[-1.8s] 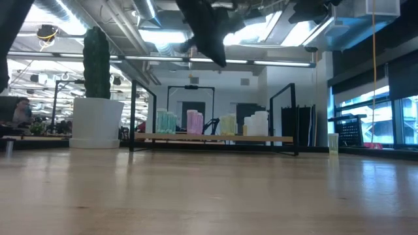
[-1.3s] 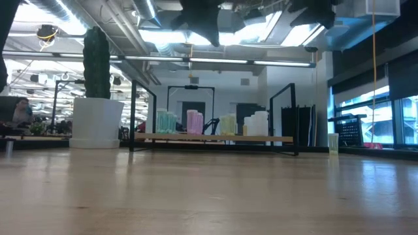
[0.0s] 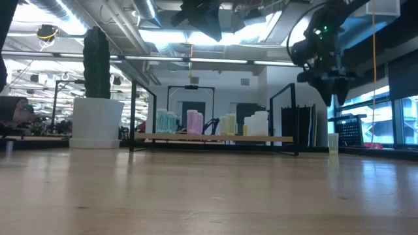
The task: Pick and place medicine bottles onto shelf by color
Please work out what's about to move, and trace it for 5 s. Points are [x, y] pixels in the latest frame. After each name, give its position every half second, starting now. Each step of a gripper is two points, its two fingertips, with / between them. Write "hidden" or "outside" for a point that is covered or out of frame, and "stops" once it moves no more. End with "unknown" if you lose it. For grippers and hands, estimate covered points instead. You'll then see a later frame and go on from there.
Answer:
yellow medicine bottle: [334, 144] [334, 144] [334, 144] [334, 144] [334, 144] [333, 144] [332, 142] [339, 125] [351, 100] [332, 113] [313, 125]
robot's right gripper: [329, 105]/[341, 104] [326, 120]/[339, 120] [324, 126]/[336, 125] [326, 131]/[338, 129] [327, 138]/[339, 135] [327, 138]/[335, 136] [328, 138]/[334, 137] [332, 119]/[337, 119] [346, 92]/[348, 93] [342, 83]/[335, 87] [316, 112]/[305, 113]

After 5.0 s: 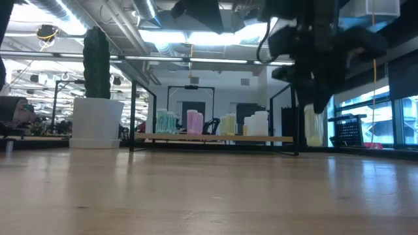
yellow medicine bottle: [313, 125] [318, 143] stops
robot's left gripper: [222, 33]/[222, 33] [222, 30]/[222, 30] [222, 30]/[222, 30] [222, 30]/[222, 30] [221, 30]/[221, 30] [216, 33]/[216, 33] [218, 28]/[218, 28] [243, 7]/[243, 7] [265, 28]/[265, 28] [273, 40]/[273, 40] [273, 39]/[273, 39]
robot's right gripper: [316, 112]/[305, 113] [319, 134]/[309, 134] [320, 135]/[306, 135] [322, 135]/[304, 135] [320, 118]/[302, 121] [314, 73]/[297, 81] outside/[301, 14] outside outside outside outside

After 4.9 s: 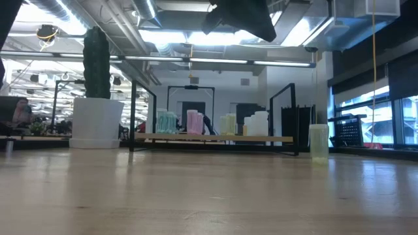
robot's left gripper: [273, 39]/[273, 39] [280, 33]/[280, 33] [283, 29]/[283, 29] [273, 38]/[287, 28] [269, 63]/[292, 50] [276, 82]/[297, 67] [290, 100]/[312, 93] [297, 116]/[320, 111] [298, 113]/[321, 107] [295, 117]/[317, 112] [304, 128]/[327, 124]

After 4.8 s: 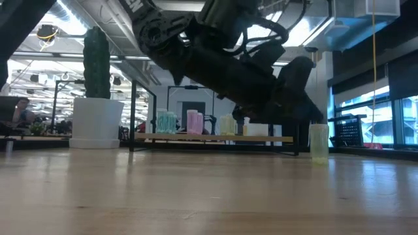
yellow medicine bottle: [319, 144] [319, 144] [319, 144] [320, 144] [318, 136] [296, 111] [258, 92] [238, 99] [232, 100] [230, 101] [228, 99]
robot's left gripper: [299, 122]/[322, 117] [319, 128]/[344, 123] [318, 130]/[340, 125] [322, 129]/[335, 127] [323, 128]/[334, 126] [297, 97]/[307, 94] [258, 81]/[267, 78] [238, 90]/[248, 87] [230, 92]/[239, 90] stops
robot's right gripper: outside outside outside outside outside outside outside outside outside outside/[302, 5] outside/[301, 3]

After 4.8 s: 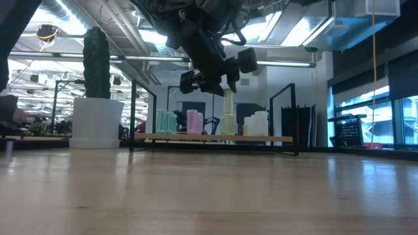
yellow medicine bottle: [229, 102] [226, 95] [228, 104] [229, 113] [229, 121] stops
robot's left gripper: [228, 94]/[236, 91] [225, 87]/[233, 84] [228, 95]/[236, 92] [229, 104]/[238, 102] [228, 110]/[237, 108] [228, 114]/[237, 112] [227, 115]/[237, 112] [224, 115]/[241, 111] [224, 83]/[241, 79] outside outside

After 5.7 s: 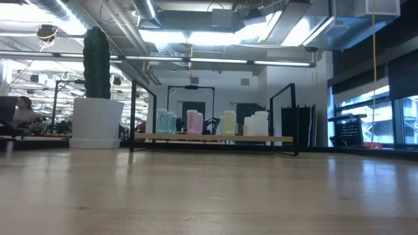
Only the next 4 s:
robot's left gripper: outside outside outside [92, 10]/[92, 10] [93, 10]/[93, 10] [97, 21]/[96, 19] stops
robot's right gripper: outside outside outside outside outside outside outside [350, 17]/[349, 18] [348, 31]/[347, 32]

